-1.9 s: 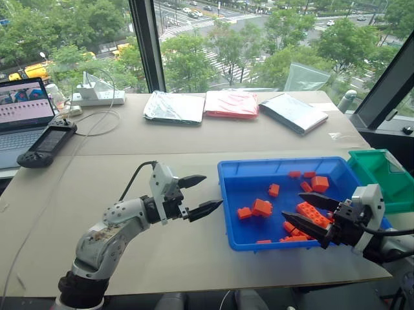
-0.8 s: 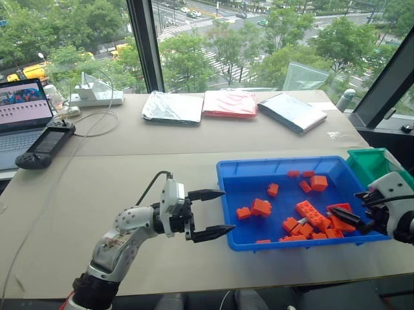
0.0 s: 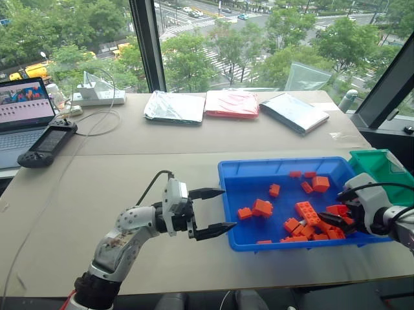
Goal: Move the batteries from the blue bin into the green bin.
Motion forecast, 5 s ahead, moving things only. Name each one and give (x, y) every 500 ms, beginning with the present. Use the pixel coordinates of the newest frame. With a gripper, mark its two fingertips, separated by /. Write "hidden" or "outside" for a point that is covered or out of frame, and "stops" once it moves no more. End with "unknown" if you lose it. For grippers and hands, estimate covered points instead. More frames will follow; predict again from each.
gray battery: hidden hidden hidden (337, 214) (337, 214) (337, 214) (334, 212) (332, 211) (331, 189) (380, 160) hidden
red stepped block: (338, 211) (340, 210) (341, 202) (342, 194) stops
right gripper: (337, 198)/(317, 214) (338, 201)/(327, 208) (343, 193)/(327, 200) (347, 185)/(327, 192) (345, 193)/(325, 213) (340, 197)/(324, 215) (337, 202)/(326, 214) (335, 207)/(329, 212) (333, 186)/(326, 191) (376, 156)/(369, 163) (396, 141)/(390, 150)

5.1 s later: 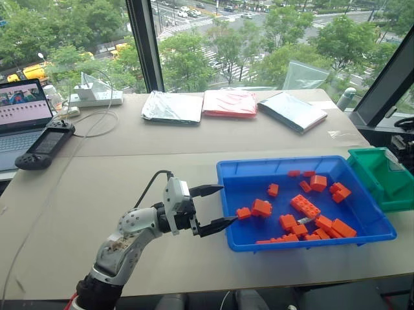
gray battery: (307, 220) (307, 220) (307, 220) (307, 220) (307, 220) (307, 220) (307, 220) (307, 220) (307, 220) (303, 211) (325, 192)
long red studded block: (306, 207) (306, 207) (306, 207) (307, 207) (330, 176) (338, 176) (334, 178) stops
right gripper: (398, 139)/(393, 149) (348, 151)/(341, 162) (329, 175)/(319, 184) (310, 200)/(297, 207) (332, 170)/(318, 178) (335, 175)/(320, 186) (320, 188)/(301, 212) (318, 206)/(303, 225) (312, 214)/(306, 225) (305, 208)/(299, 214) (327, 189)/(321, 194)

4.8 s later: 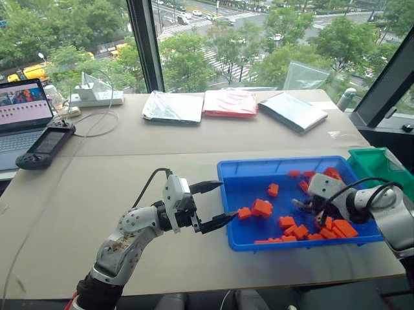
gray battery: (300, 205) (363, 172) hidden hidden hidden hidden hidden hidden hidden hidden hidden
large red block: (262, 208) (262, 208) (262, 208) (262, 208) (262, 208) (262, 208) (262, 208) (262, 208) (268, 189) (302, 200) hidden
right gripper: (303, 202)/(297, 207) (363, 169)/(356, 174) (390, 155)/(379, 162) (394, 153)/(378, 164) (389, 151)/(380, 167) (299, 172)/(286, 196) (267, 188)/(255, 214) (261, 195)/(253, 216) (268, 177)/(260, 192) (290, 168)/(275, 189) (274, 189)/(264, 215)

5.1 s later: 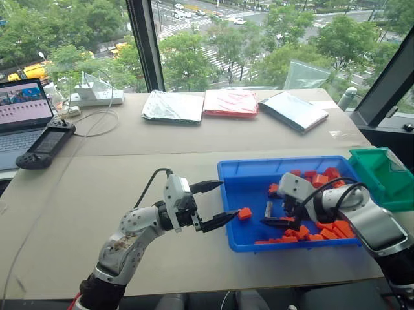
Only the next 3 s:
gray battery: (269, 210) (269, 210) (296, 159) hidden hidden hidden hidden
right gripper: (269, 194)/(260, 221) (268, 200)/(261, 219) (301, 151)/(286, 165) (353, 157)/(344, 166) (362, 156)/(354, 171) (309, 173)/(290, 191) (303, 185)/(289, 208)

